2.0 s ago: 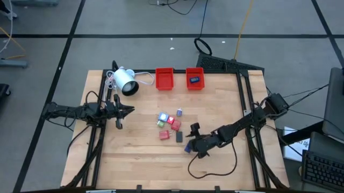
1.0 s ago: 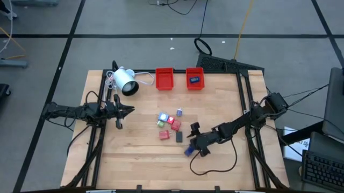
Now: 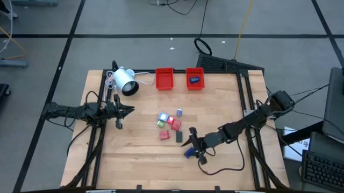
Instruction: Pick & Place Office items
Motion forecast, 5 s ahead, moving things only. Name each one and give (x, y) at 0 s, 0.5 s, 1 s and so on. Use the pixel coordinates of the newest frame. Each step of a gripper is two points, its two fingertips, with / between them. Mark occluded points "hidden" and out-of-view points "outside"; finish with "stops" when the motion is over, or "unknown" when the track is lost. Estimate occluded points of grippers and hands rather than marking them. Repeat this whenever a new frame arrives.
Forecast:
dark blue charger block: (190, 153) (190, 153) (190, 153) (189, 153) (188, 151) (186, 150) (185, 148) (184, 145) (184, 144) (187, 140) (193, 134)
robot's right gripper: (184, 155)/(181, 147) (190, 157)/(186, 147) (192, 156)/(188, 147) (193, 154)/(190, 147) (193, 154)/(190, 147) (188, 154)/(186, 148) (185, 150)/(184, 144) (184, 147)/(183, 141) (185, 146)/(184, 140) (188, 143)/(187, 137) (194, 136)/(194, 131)

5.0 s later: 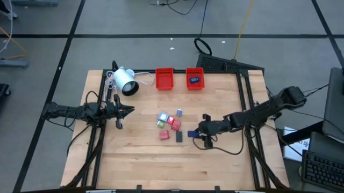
dark blue charger block: (193, 134) (199, 130) (203, 127) (204, 123) (205, 117) (206, 111) (206, 106) (207, 100) (210, 93) stops
robot's right gripper: (194, 136)/(194, 131) (200, 133)/(200, 127) (203, 129)/(204, 124) (205, 126)/(205, 120) (205, 121)/(206, 116) (205, 115)/(207, 110) (205, 108)/(208, 104) (206, 102)/(209, 99) (208, 95)/(211, 92) stops

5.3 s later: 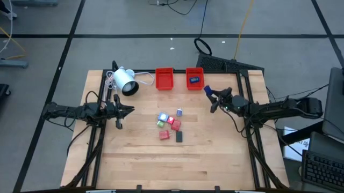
dark blue charger block: (208, 91) (207, 87) (200, 81) (197, 78) (196, 75) (197, 77) (197, 80) (197, 81) (197, 81) (197, 83) (196, 84)
robot's right gripper: (206, 93)/(210, 90) (205, 90)/(208, 86) (199, 84)/(202, 81) (195, 80)/(199, 77) (194, 77)/(198, 74) (196, 80)/(199, 77) (195, 83)/(199, 80) stops

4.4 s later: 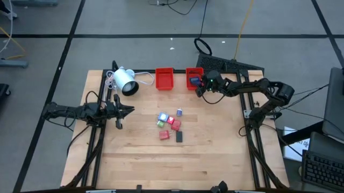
robot's right gripper: (195, 84)/(199, 81) (195, 84)/(199, 81) (188, 90)/(191, 85) (183, 107)/(185, 101) (182, 124)/(182, 117) (184, 138)/(184, 131) (187, 145)/(185, 138) (185, 142)/(184, 135) (181, 144)/(180, 134) (180, 143)/(180, 131) (179, 143)/(179, 131)

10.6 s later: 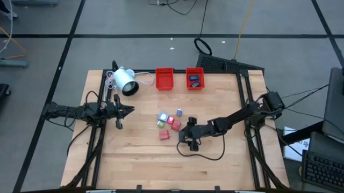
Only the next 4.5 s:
dark grey rectangular block: (182, 136) (187, 135) (195, 131) (202, 129) (207, 129) (207, 124) (207, 115) (207, 106) (209, 98) (212, 92)
robot's right gripper: (181, 141)/(181, 131) (186, 141)/(185, 130) (195, 137)/(195, 126) (203, 134)/(202, 124) (208, 134)/(206, 124) (207, 129)/(206, 119) (205, 118)/(206, 109) (205, 109)/(208, 101) (206, 100)/(210, 93) (209, 93)/(214, 87)

